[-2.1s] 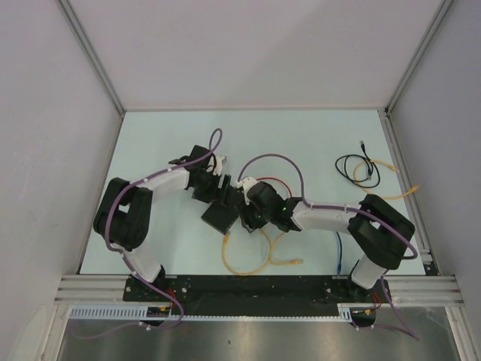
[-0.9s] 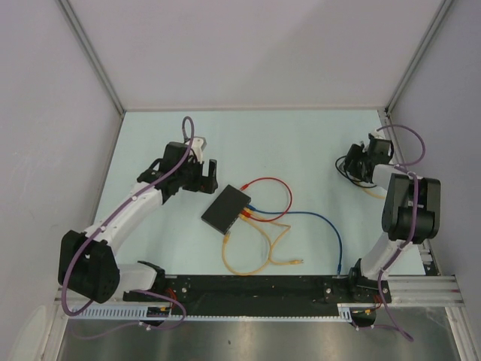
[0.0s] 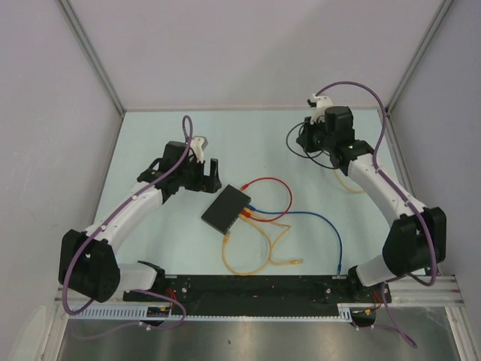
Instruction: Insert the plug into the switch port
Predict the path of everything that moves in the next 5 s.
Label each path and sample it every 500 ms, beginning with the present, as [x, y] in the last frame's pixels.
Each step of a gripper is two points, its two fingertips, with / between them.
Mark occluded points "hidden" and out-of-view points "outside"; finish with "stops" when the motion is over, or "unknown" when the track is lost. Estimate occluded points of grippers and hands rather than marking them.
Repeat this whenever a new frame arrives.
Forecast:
yellow ethernet cable: [353, 174] [310, 179] [292, 180] [292, 180] [292, 180] [292, 180] [296, 175] [307, 158] [256, 230] [244, 260] [244, 262]
coiled black cable: [310, 146] [324, 184] [357, 189] [361, 201] stops
robot's left gripper: [197, 181]/[220, 185] [201, 181]/[223, 185] [202, 183]/[224, 186] [199, 187]/[221, 191] [198, 185]/[220, 189] [198, 185]/[220, 189] [198, 185]/[220, 189] [197, 184]/[219, 188] [179, 176]/[203, 176] [184, 183]/[207, 184] [202, 192]/[222, 192]
robot's right gripper: [300, 140]/[300, 140] [300, 195]/[300, 195] [353, 177]/[353, 177] [324, 174]/[340, 177] [312, 165]/[322, 166] [311, 162]/[319, 163] [314, 164]/[314, 164] [327, 124]/[327, 124] [247, 171]/[247, 171] [240, 237]/[240, 237] [242, 228]/[242, 228]

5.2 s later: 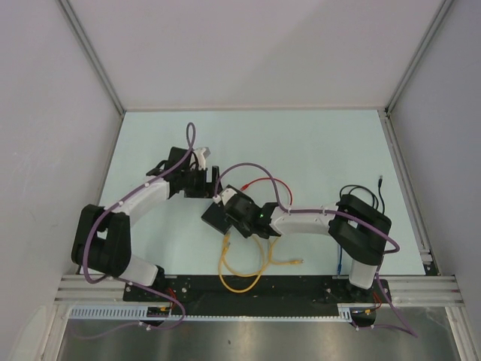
yellow ethernet cable: [243, 260] [243, 259] [243, 259] [244, 258] [246, 258] [248, 257] [251, 256] [252, 255] stops
robot's left gripper: [205, 195]/[224, 196] [208, 204]/[226, 203] [209, 208]/[227, 207] [210, 209]/[227, 208] [212, 208]/[229, 208] [215, 208]/[231, 210] [219, 209]/[234, 213] [221, 210]/[235, 216] [222, 210]/[235, 217] [217, 209]/[232, 215] [210, 207]/[229, 211]
robot's right gripper: [243, 227]/[243, 227] [243, 225]/[243, 225] [243, 224]/[243, 224] [242, 225]/[242, 225] [244, 224]/[244, 224] [245, 224]/[245, 224] [247, 223]/[247, 223] [248, 223]/[248, 223] [248, 223]/[248, 223] [245, 222]/[248, 220] [249, 226]/[253, 220]

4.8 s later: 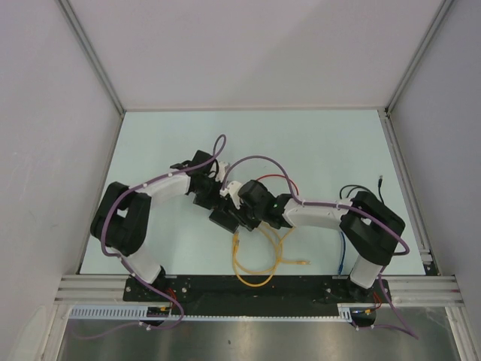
black network switch: [234, 208] [234, 208] [234, 208] [236, 203] [239, 193] stops
yellow ethernet cable: [254, 253] [254, 253] [253, 254] [252, 250] [249, 241] stops
coiled black cable: [362, 204] [362, 204] [362, 204] [362, 204] [362, 204] [362, 204] [362, 204] [362, 204] hidden hidden [238, 206]
yellow ethernet cable: [270, 246] [270, 246] [270, 246] [269, 243] [269, 237] stops
red ethernet cable: [274, 197] [274, 197] [274, 197] [276, 195] [280, 189] stops
robot's left gripper: [211, 208]/[228, 212] [214, 204]/[233, 207] [220, 206]/[234, 207] [223, 203]/[236, 206] [227, 185]/[245, 188] [201, 166]/[225, 172] [184, 177]/[210, 182] [184, 177]/[210, 182] [185, 178]/[210, 182] [193, 180]/[217, 183] [204, 205]/[223, 201]
robot's right gripper: [242, 223]/[246, 217] [253, 226]/[255, 223] [251, 226]/[251, 226] [251, 222]/[251, 222] [253, 209]/[257, 205] [303, 172]/[320, 171] [350, 190]/[364, 196] [336, 200]/[350, 203] [337, 198]/[337, 198] [273, 182]/[273, 182] [230, 220]/[230, 220]

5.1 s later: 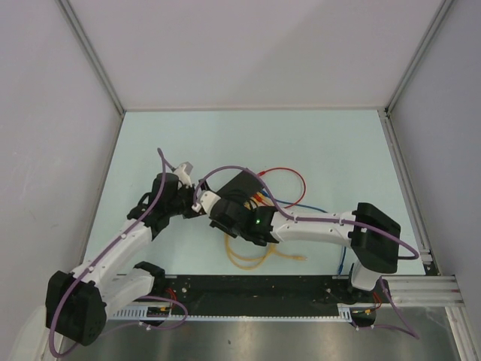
coiled black cable: [238, 206] hidden [232, 224] [238, 232] [235, 237] [234, 240] [235, 245] [235, 245] [233, 245] [237, 240] [238, 238]
robot's left gripper: [206, 209]/[223, 204] [218, 216]/[218, 216] [223, 223]/[223, 223] [229, 226]/[229, 226] [228, 230]/[228, 230] [219, 221]/[230, 227] [200, 201]/[217, 198] [212, 195]/[224, 190] [225, 189]/[225, 189] [230, 188]/[230, 188] [233, 187]/[233, 187]
robot's right gripper: [228, 220]/[228, 220] [219, 228]/[222, 224] [240, 189]/[252, 181] [241, 211]/[252, 207] [239, 231]/[244, 229] [240, 222]/[240, 222] [244, 215]/[244, 215] [244, 215]/[244, 215] [242, 216]/[242, 216] [240, 206]/[250, 201] [234, 197]/[240, 194]

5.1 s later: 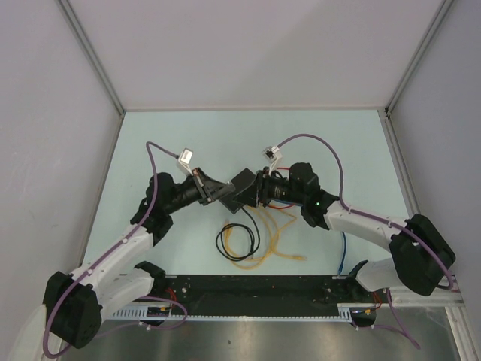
coiled black cable: [238, 238] [238, 238] [237, 238] [237, 240] [243, 246] [245, 246] stops
robot's left gripper: [233, 187]/[233, 187] [234, 188]/[234, 188] [234, 190]/[234, 190] [232, 191]/[236, 189] [205, 174]/[224, 171] [208, 181]/[229, 180] [212, 187]/[231, 187] [215, 192]/[233, 192] [217, 193]/[234, 193] [219, 195]/[235, 195] [222, 196]/[237, 197]
robot's right gripper: [233, 197]/[238, 194] [234, 194]/[234, 194] [233, 196]/[233, 196] [232, 201]/[232, 201] [248, 222]/[248, 222] [251, 223]/[252, 223] [247, 216]/[247, 216] stops

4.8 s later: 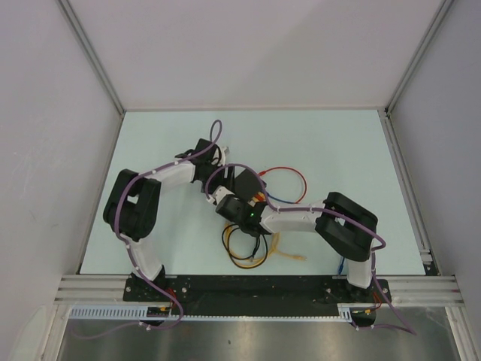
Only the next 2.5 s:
robot's left gripper: [220, 195]/[236, 196] [223, 197]/[238, 199] [216, 193]/[234, 194] [182, 151]/[207, 149] [111, 164]/[139, 156] [77, 183]/[106, 170]
robot's right gripper: [248, 214]/[248, 213] [249, 213]/[249, 213] [245, 212]/[247, 210] [282, 166]/[307, 163] [385, 144]/[416, 159] [402, 146]/[435, 162]

